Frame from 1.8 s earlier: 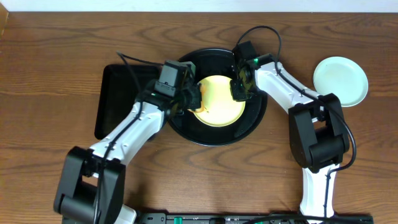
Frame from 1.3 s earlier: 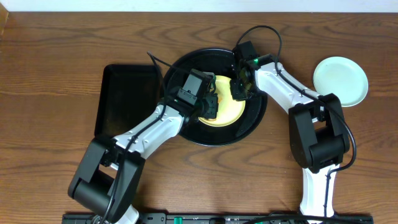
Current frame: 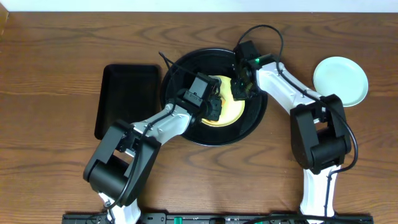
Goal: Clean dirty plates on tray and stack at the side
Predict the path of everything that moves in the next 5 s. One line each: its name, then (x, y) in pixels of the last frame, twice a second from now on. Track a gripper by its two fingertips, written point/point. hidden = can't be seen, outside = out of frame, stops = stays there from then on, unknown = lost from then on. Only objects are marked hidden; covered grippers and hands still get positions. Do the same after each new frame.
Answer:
green and orange sponge: (215, 108) (215, 109) (214, 109) (212, 107) (206, 98) (204, 92) (204, 81) (197, 53) (161, 70) (169, 79) (190, 82)
robot's left gripper: (216, 106)/(217, 106) (216, 107)/(217, 107) (214, 105)/(215, 106) (212, 102)/(213, 102) (201, 94)/(203, 94) (202, 87)/(203, 87) (202, 74)/(203, 74) (199, 43)/(200, 43) (150, 71)/(151, 71) (172, 81)/(173, 81) (208, 82)/(209, 81)

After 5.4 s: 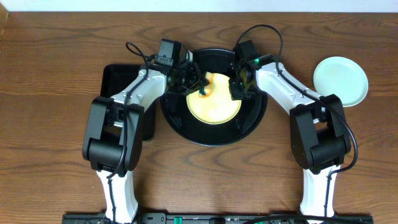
green and orange sponge: (206, 85) (206, 86) (203, 85) (193, 79) (169, 86) (146, 93) (123, 100) (124, 100) (125, 101) (127, 101) (128, 101)
robot's left gripper: (208, 82)/(208, 81) (206, 84)/(207, 83) (203, 84)/(204, 83) (192, 78)/(193, 77) (178, 61)/(179, 60) (131, 77)/(133, 77) (118, 85)/(140, 82) (115, 90)/(135, 87) (126, 101)/(133, 100) (130, 99)/(145, 97) (119, 99)/(143, 96)

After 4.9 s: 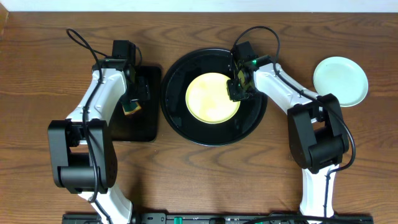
yellow plate: (213, 98) (213, 98) (216, 75) (220, 65) (222, 61) (231, 71) (308, 64) (340, 74) (339, 80) stops
robot's right gripper: (234, 97)/(241, 96) (238, 94)/(238, 94) (243, 62)/(243, 62) (233, 59)/(233, 59) (237, 57)/(237, 57) (257, 59)/(257, 59) (344, 65)/(344, 65) (378, 85)/(378, 85) (348, 81)/(366, 93) (292, 73)/(318, 78) (273, 75)/(299, 77)

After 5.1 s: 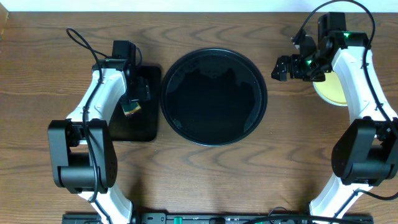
robot's left gripper: (118, 99)/(142, 96) (118, 99)/(142, 96) (118, 99)/(142, 96) (118, 99)/(142, 96) (118, 99)/(142, 96) (118, 99)/(142, 96) (118, 99)/(142, 96) (118, 99)/(142, 96) (118, 99)/(142, 96) (109, 78)/(137, 75) (91, 121)/(123, 114)
robot's right gripper: (273, 75)/(299, 77) (273, 75)/(299, 77) (272, 71)/(300, 71) (307, 79)/(355, 60) (307, 121)/(357, 105) (282, 127)/(320, 116) (277, 134)/(310, 123) stops

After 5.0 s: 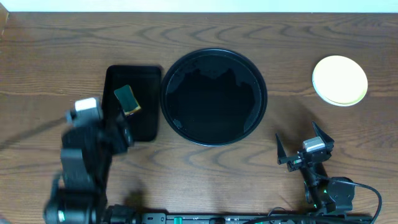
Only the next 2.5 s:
robot's left gripper: (91, 121)/(123, 114) (89, 120)/(119, 114) (105, 121)/(132, 118) (114, 129)/(140, 125) stops

